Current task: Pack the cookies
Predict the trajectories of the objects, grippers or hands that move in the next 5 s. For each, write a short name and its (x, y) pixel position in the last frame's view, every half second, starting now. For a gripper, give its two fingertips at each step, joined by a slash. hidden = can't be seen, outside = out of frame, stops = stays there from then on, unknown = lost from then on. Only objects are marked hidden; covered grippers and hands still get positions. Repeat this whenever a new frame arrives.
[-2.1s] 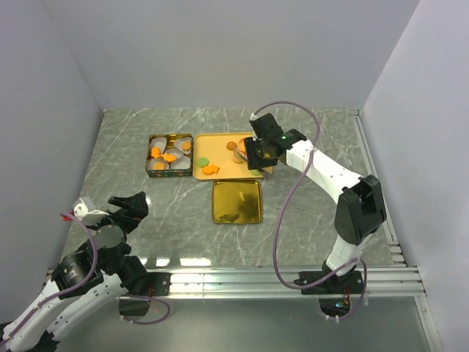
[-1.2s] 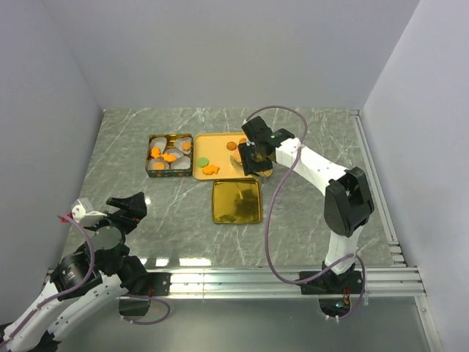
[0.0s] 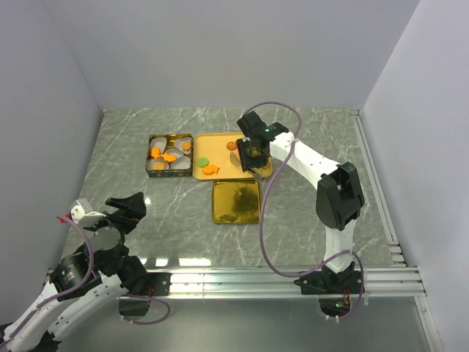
small orange cookie: (235, 156) (214, 152) (186, 156) (183, 161) (185, 163) stops
metal tongs: (245, 164) (226, 160) (201, 164) (197, 168) (196, 166) (197, 161) (198, 157) (236, 134) (285, 143) (312, 167) (313, 173)
robot's right gripper: (244, 170)/(253, 169) (228, 166)/(237, 165) (200, 168)/(208, 165) (198, 176)/(206, 173) (197, 174)/(205, 171) (195, 172)/(205, 169) (195, 170)/(206, 167) (235, 134)/(247, 135) (288, 152)/(299, 155) (303, 169)/(314, 174) (301, 177)/(320, 186)

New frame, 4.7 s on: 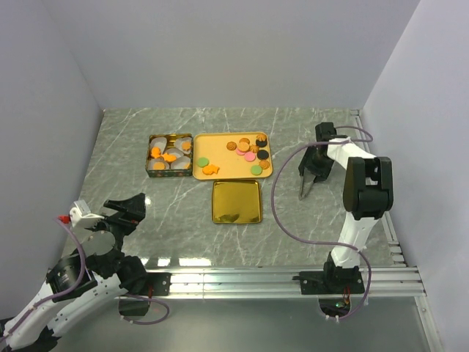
green decorated tin lid with gold inside: (237, 202) (237, 202) (237, 202) (237, 202) (239, 202) (233, 196) (219, 182) (212, 176) (209, 182) (205, 187) (199, 182)
robot's left gripper: (127, 207)/(141, 193) (127, 208)/(143, 194) (173, 202)/(199, 198) (203, 215)/(225, 213) (207, 209)/(217, 207) (212, 201)/(212, 201) (196, 178)/(196, 178) (198, 187)/(198, 187) (208, 193)/(208, 193) (208, 198)/(208, 198) (200, 195)/(213, 199)
robot's right gripper: (302, 175)/(315, 181) (301, 163)/(323, 173) (272, 161)/(295, 170) (263, 173)/(285, 179) (266, 174)/(288, 180) (268, 161)/(290, 167) (241, 129)/(260, 142) (225, 159)/(244, 173) (216, 169)/(235, 181) (214, 177)/(219, 180) (206, 174)/(207, 176)

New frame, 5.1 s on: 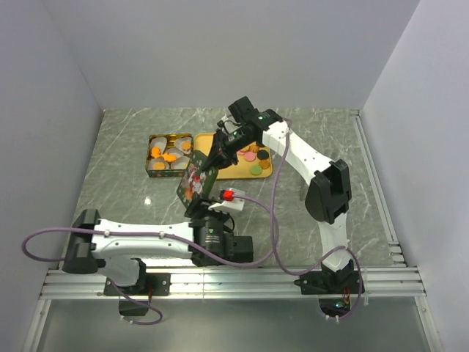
green decorated tin lid with gold inside: (197, 180) (199, 140) (177, 115) (171, 128) (169, 127) (167, 131) (168, 145) (170, 151) (175, 154) (179, 156) (180, 156)
square cookie tin with paper cups: (170, 155) (170, 155) (170, 155) (170, 155) (170, 155) (170, 155) (170, 155) (172, 157) (177, 160) (180, 161) (181, 161)
yellow tray of assorted cookies: (232, 155) (232, 155) (232, 155) (232, 155) (232, 155) (232, 155) (232, 155) (235, 156) (239, 156) (242, 156) (243, 156)
robot's left gripper: (194, 192)/(211, 197) (172, 188)/(196, 193) (159, 153)/(180, 151) (152, 134)/(169, 126) (144, 151)/(158, 141) (131, 150)/(147, 141) (138, 155)/(152, 146) (146, 150)/(159, 143) (151, 152)/(163, 145) (160, 152)/(171, 146) (160, 153)/(171, 147)
robot's right gripper: (203, 170)/(204, 171) (208, 133)/(209, 135) (190, 114)/(190, 115) (181, 132)/(181, 134) (177, 128)/(177, 130) (175, 133)/(175, 135) (179, 150)/(179, 151) (180, 151)/(180, 152) (187, 158)/(187, 159) (194, 157)/(195, 162) (197, 151)/(202, 163)

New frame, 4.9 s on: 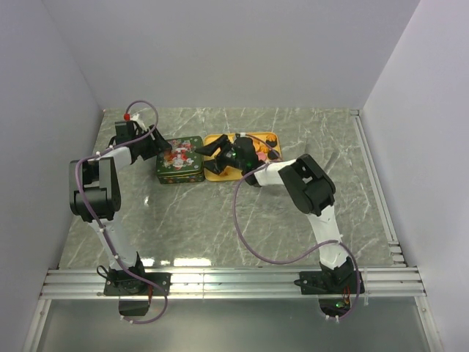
green decorated tin lid with gold inside: (180, 156) (180, 156) (184, 157) (187, 157) (189, 160) (191, 160) stops
square cookie tin with paper cups: (181, 161) (181, 161) (185, 162) (188, 163) (189, 163) (191, 164) stops
yellow tray of assorted cookies: (243, 156) (243, 156) (247, 156) (249, 157) (251, 157) (252, 157) stops
robot's left gripper: (160, 153)/(171, 147) (160, 153)/(171, 147) (162, 155)/(175, 150) (166, 156)/(180, 151) (166, 158)/(181, 154) (167, 157)/(183, 153) (168, 158)/(183, 154) (169, 158)/(185, 155) (169, 158)/(186, 155) (162, 158)/(183, 153) (145, 152)/(167, 145)
robot's right gripper: (196, 151)/(201, 163) (209, 163)/(219, 173) (201, 141)/(203, 142) (188, 157)/(188, 157) (199, 172)/(199, 172) (200, 163)/(203, 166) (203, 146)/(204, 147) (208, 168)/(208, 168) (210, 168)/(210, 168) (211, 168)/(211, 168) (212, 161)/(212, 161)

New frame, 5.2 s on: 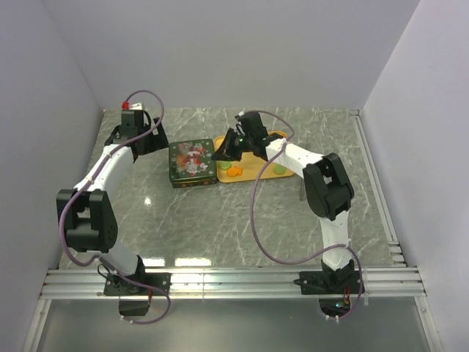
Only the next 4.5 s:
robot's left gripper: (142, 151)/(165, 144) (144, 152)/(167, 144) (153, 159)/(175, 153) (136, 176)/(159, 168) (135, 180)/(159, 174) (132, 168)/(156, 164) stops
robot's right gripper: (212, 158)/(212, 158) (216, 137)/(218, 138) (243, 168)/(255, 165) (263, 179)/(282, 172) (276, 182)/(296, 174) (275, 181)/(296, 173) (276, 171)/(300, 169) (321, 174)/(343, 183) (318, 168)/(339, 174) (310, 164)/(332, 166)

